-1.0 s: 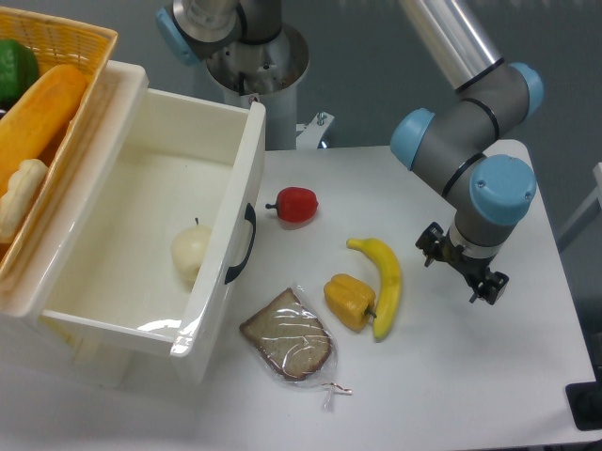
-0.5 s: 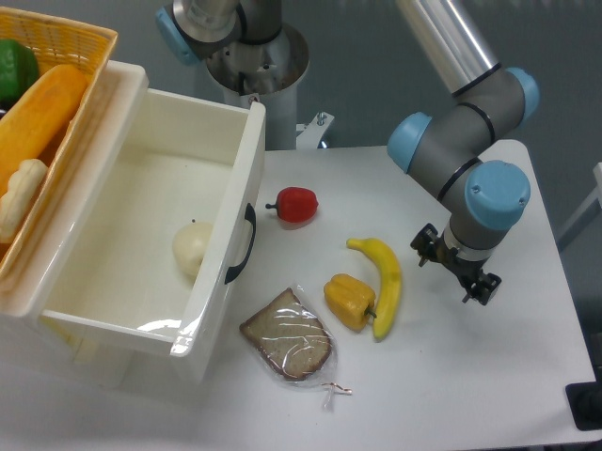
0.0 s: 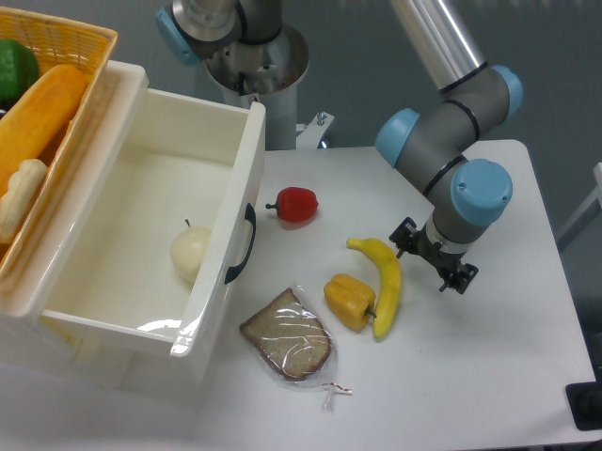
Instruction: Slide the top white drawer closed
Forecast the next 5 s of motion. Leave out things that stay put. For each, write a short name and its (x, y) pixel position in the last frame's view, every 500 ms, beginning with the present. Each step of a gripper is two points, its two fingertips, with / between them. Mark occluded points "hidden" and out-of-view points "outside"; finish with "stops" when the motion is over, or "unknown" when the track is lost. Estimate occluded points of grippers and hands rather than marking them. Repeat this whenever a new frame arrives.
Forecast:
top white drawer with black handle: (155, 233) (155, 233) (155, 233) (155, 233) (155, 233) (149, 231) (130, 227) (111, 222) (82, 217) (61, 213) (48, 211)
pale pear: (192, 253) (193, 252) (193, 252) (193, 252) (193, 252) (187, 250) (170, 246) (152, 242) (125, 235) hidden hidden
gripper: (442, 285)/(403, 254) (414, 276)/(390, 265) (335, 277)/(333, 276) (286, 258)/(286, 258) (259, 256)/(259, 256) (249, 252)/(249, 252) (235, 245)/(235, 245) (214, 244)/(214, 244) (188, 237)/(188, 237) (167, 235)/(167, 235) (158, 234)/(158, 234)

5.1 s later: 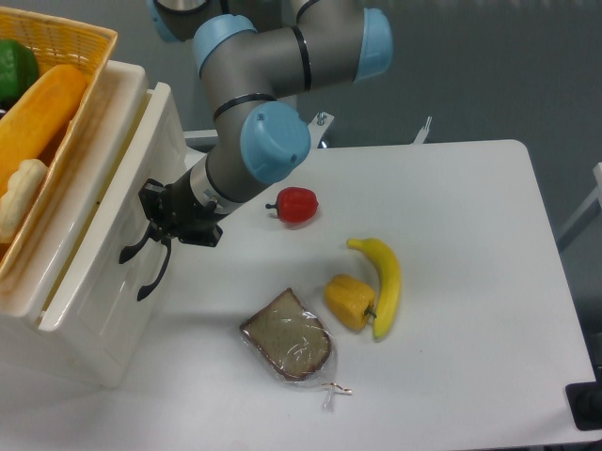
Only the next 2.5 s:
gripper: (157, 234)/(157, 234) (149, 233)/(148, 232) (182, 238)/(180, 237) (329, 278)/(296, 266) (424, 287)/(370, 274) (502, 284)/(452, 261)

